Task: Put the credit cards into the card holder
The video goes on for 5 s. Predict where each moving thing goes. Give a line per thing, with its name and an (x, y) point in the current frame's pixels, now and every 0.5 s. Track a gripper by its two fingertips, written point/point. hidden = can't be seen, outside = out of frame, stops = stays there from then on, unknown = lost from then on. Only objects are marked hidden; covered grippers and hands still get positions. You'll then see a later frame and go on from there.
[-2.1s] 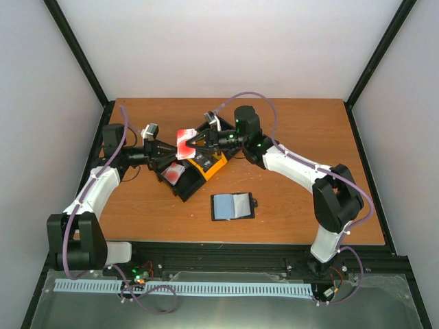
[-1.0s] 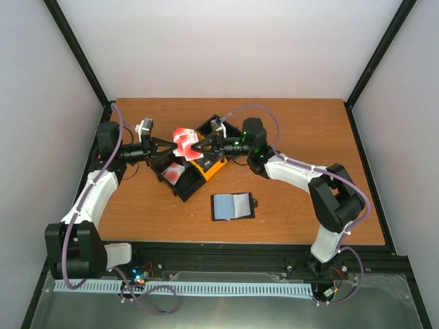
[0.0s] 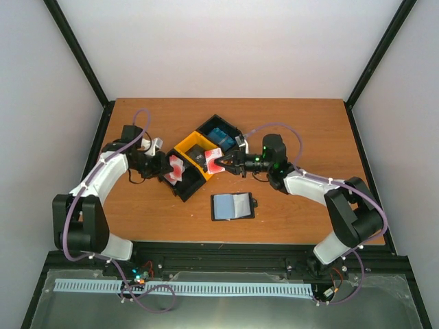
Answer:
red and white credit card: (215, 161) (215, 160) (222, 167) (230, 187) (240, 204) (236, 202) (234, 203) (230, 205) (228, 206) stops
red and white credit card: (176, 168) (178, 171) (182, 179) stops
robot's left gripper: (172, 170)/(172, 170) (174, 173)/(174, 173) (163, 169)/(171, 167) (187, 177)/(201, 174) (212, 204)/(219, 204) (213, 210)/(217, 209) stops
robot's right gripper: (215, 162)/(215, 162) (215, 161)/(215, 162) (222, 167)/(222, 167) (229, 187)/(230, 187) (241, 206)/(241, 207) (236, 201)/(237, 201) (231, 205)/(231, 205) (226, 207)/(227, 208) (225, 206)/(234, 210) (217, 206)/(230, 208) (217, 208)/(233, 209)

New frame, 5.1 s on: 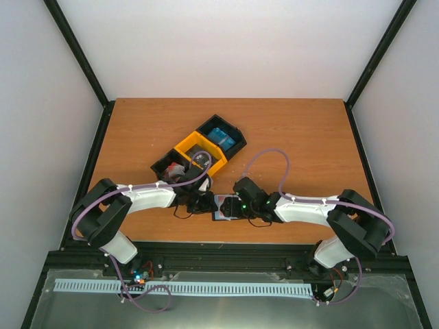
robot's right gripper: (220, 208)/(237, 210) (222, 210)/(233, 211) (229, 208)/(235, 208) stops

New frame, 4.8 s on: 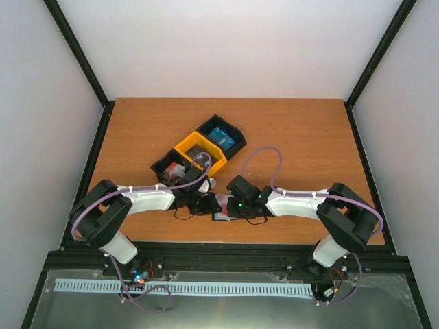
red and white credit card: (225, 205) (229, 205) (234, 205) (240, 205) stops
robot's left gripper: (219, 211)/(222, 211) (222, 212)/(225, 211) (231, 205)/(237, 204) (239, 208)/(246, 207) (227, 177)/(244, 179) (176, 165)/(192, 163) (163, 167)/(182, 163) (165, 166)/(179, 162) (166, 169)/(182, 164) (168, 169)/(182, 165) (170, 168)/(184, 166)
robot's right gripper: (230, 211)/(231, 211) (235, 209)/(237, 209) (249, 199)/(252, 199) (260, 201)/(263, 202) (255, 198)/(259, 199) (235, 194)/(240, 194) (219, 186)/(223, 185) (207, 182)/(211, 181) stops

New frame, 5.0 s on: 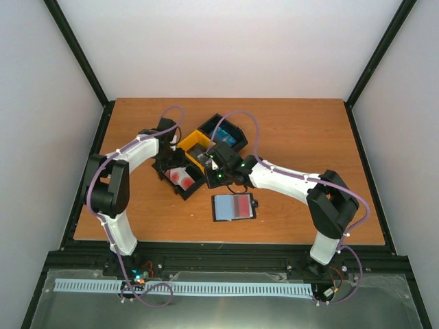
red and white credit card: (183, 179) (183, 179) (184, 178) (185, 178) (190, 181) (194, 182) (196, 183) (196, 183) (197, 184) (197, 179) (199, 168)
red and white credit card: (175, 173) (175, 172) (176, 172) (176, 172) (180, 174) (183, 175) stops
robot's left gripper: (170, 168)/(184, 166) (177, 167)/(185, 166) (177, 168)/(187, 167) (182, 169)/(188, 169) (187, 172)/(192, 172) (192, 171)/(196, 170) (197, 172)/(200, 171) (198, 175)/(202, 175) (199, 180)/(200, 180) (193, 171)/(193, 171) (193, 155)/(193, 155)
robot's right gripper: (205, 179)/(208, 179) (206, 180)/(208, 179) (206, 180)/(208, 179) (206, 180)/(208, 179) (206, 180)/(208, 179) (207, 180)/(209, 180) (210, 181)/(212, 180) (211, 180)/(213, 180) (211, 180)/(213, 180) (208, 169)/(217, 166) (197, 166)/(208, 158)

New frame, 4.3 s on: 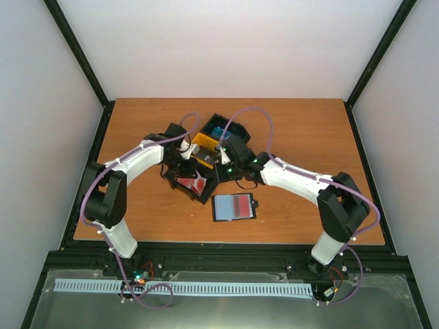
red and white credit card: (197, 183) (198, 172) (200, 161) (204, 160) (203, 145) (201, 133) (201, 129) (201, 127) (198, 128) stops
robot's left gripper: (196, 177)/(196, 177) (189, 159)/(189, 159) (195, 155)/(196, 155) (197, 162)/(197, 162) (195, 155)/(198, 160) (192, 141)/(194, 138) (192, 137)/(190, 134) (193, 135)/(190, 132) (198, 135)/(192, 135) (199, 134)/(193, 134) (201, 135)/(192, 139)
robot's right gripper: (211, 174)/(215, 174) (198, 168)/(209, 162) (200, 168)/(211, 159) (203, 168)/(206, 164) (201, 154)/(201, 153) (202, 133)/(202, 133) (201, 131)/(201, 132) (204, 126)/(204, 126) (200, 129)/(199, 130) (200, 125)/(199, 125) (198, 125)/(198, 126)

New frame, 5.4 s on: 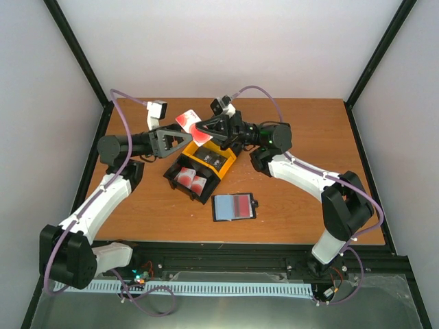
robot's left gripper: (201, 132)/(192, 137) (203, 131)/(191, 136) (203, 132)/(190, 137) (191, 121)/(180, 124) (190, 124)/(178, 116) stops
robot's right gripper: (196, 128)/(196, 128) (197, 127)/(196, 128) (196, 129)/(196, 130) (197, 132)/(196, 133) (197, 135)/(197, 136) (198, 136)/(198, 137) (198, 135)/(198, 135) (198, 133)/(198, 133) (197, 132)/(196, 133) (199, 131)/(198, 131) (200, 129)/(199, 129)

